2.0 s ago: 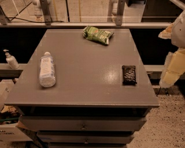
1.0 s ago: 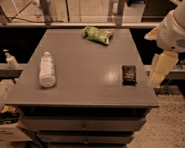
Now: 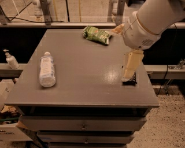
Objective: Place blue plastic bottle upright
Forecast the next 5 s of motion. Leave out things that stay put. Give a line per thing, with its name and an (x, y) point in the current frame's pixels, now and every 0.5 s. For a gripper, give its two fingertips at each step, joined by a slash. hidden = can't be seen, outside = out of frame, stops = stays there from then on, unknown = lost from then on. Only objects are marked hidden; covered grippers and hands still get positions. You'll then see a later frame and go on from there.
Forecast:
robot gripper with yellow fingers: (109, 33)/(125, 80) (99, 31)/(119, 78) (105, 30)/(123, 78) (86, 34)/(113, 74) (68, 41)/(102, 71) (54, 46)/(92, 69) (41, 50)/(82, 69) (34, 52)/(75, 68) (26, 53)/(68, 68) (25, 53)/(68, 66) (26, 52)/(67, 63)

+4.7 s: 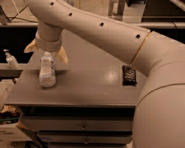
clear plastic bottle with blue-white label: (47, 70) (47, 70) (47, 70) (47, 70) (47, 70) (46, 70) (47, 65) (51, 59) (57, 54) (58, 54) (63, 56)
robot gripper with yellow fingers: (25, 52)/(67, 65) (26, 52)/(67, 61) (29, 55)/(69, 63) (32, 59)/(68, 65) (38, 63)/(57, 65) (37, 62)/(55, 65) (38, 57)/(57, 60) (42, 49)/(60, 53) (49, 44)/(66, 50) (51, 43)/(67, 50) (56, 44)/(71, 51)

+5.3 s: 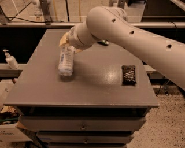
clear plastic bottle with blue-white label: (67, 58) (68, 48) (67, 41) (65, 35) (65, 32) (66, 32) (69, 31) (71, 34) (72, 38) (76, 42) (77, 44)
robot gripper with yellow fingers: (60, 46)/(74, 53) (62, 36)/(73, 43) (62, 29)/(71, 36) (62, 23)/(69, 29) (60, 21)/(68, 26) (60, 23)/(67, 25) (61, 24)/(67, 24) (62, 29)/(69, 27) (64, 34)/(70, 31) (69, 38)/(75, 34) (72, 41)/(77, 36)

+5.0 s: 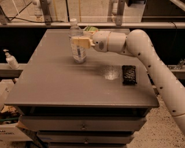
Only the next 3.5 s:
robot gripper with yellow fingers: (72, 41)/(77, 36) (72, 43)/(80, 36) (71, 47)/(83, 36) (72, 49)/(87, 35) (76, 46)/(95, 30) (81, 43)/(103, 26) (85, 40)/(108, 23) (93, 39)/(114, 22)

